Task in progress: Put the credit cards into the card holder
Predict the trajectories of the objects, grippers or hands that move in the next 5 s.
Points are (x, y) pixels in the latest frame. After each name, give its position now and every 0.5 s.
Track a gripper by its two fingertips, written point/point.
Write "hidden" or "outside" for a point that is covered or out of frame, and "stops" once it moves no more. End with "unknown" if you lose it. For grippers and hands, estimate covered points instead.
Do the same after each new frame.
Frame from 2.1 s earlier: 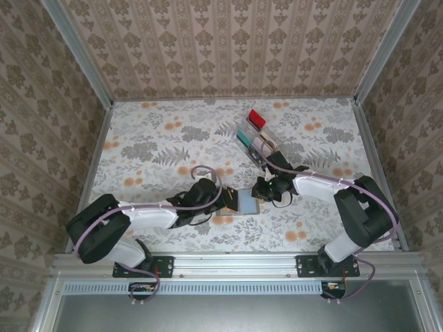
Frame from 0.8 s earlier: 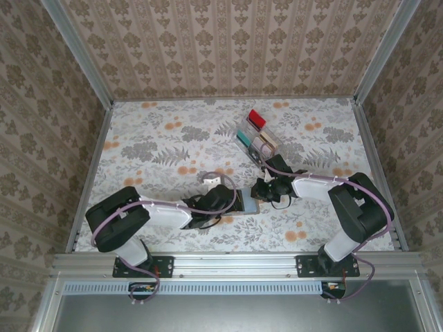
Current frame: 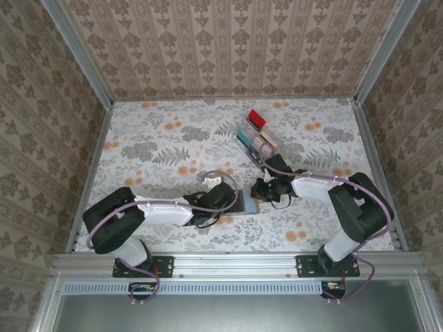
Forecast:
black credit card: (237, 201) (242, 201) (243, 201) (242, 201) (242, 201) (243, 201) (245, 201) stops
robot's left gripper: (227, 201)/(232, 200) (233, 200)/(237, 199) (234, 200)/(238, 199) (227, 201)/(233, 199) (231, 197)/(237, 196) (233, 200)/(237, 199) (240, 200)/(243, 199) (231, 200)/(238, 199) (214, 190)/(228, 186) (213, 199)/(226, 194) (217, 198)/(226, 195)
robot's right gripper: (252, 196)/(254, 196) (252, 195)/(255, 196) (259, 195)/(264, 196) stops

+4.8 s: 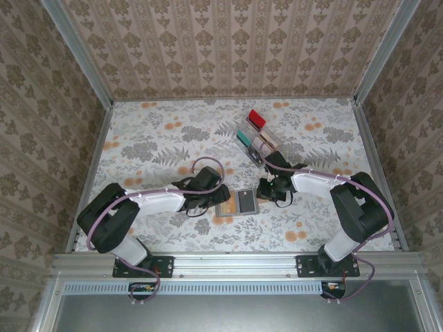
taupe folding card holder: (237, 202) (244, 201) (248, 201) stops
robot's left gripper: (214, 199)/(226, 195) (227, 191)/(235, 188) (245, 191)/(254, 189) (246, 193)/(255, 190) (246, 193)/(255, 190) (246, 193)/(255, 190) (246, 193)/(255, 190) (247, 194)/(255, 191) (246, 194)/(253, 191) (244, 190)/(253, 187) (235, 198)/(244, 195)
robot's right gripper: (259, 197)/(262, 198) (259, 197)/(262, 198) (261, 194)/(265, 195) (270, 189)/(275, 191) (267, 196)/(270, 196) (267, 195)/(270, 196) (268, 196)/(268, 196) (260, 193)/(260, 193) (257, 195)/(257, 195) stops

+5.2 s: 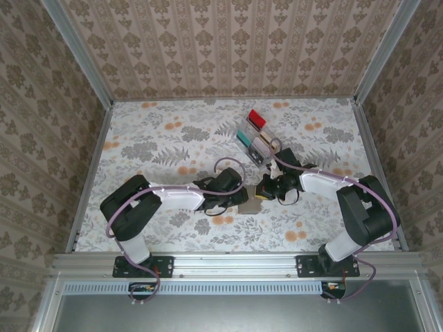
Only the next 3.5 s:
robot's left gripper: (236, 198)/(244, 196) (237, 199)/(244, 197) (238, 199)/(245, 197) (238, 199)/(245, 197) (236, 199)/(244, 197) (224, 185)/(236, 184) (169, 165)/(194, 160) (128, 159)/(153, 155)
robot's right gripper: (255, 195)/(256, 195) (254, 195)/(254, 195) (252, 197)/(252, 197) (252, 198)/(252, 198) (250, 198)/(252, 199) (272, 175)/(291, 179) (306, 161)/(331, 164) (299, 158)/(323, 159)

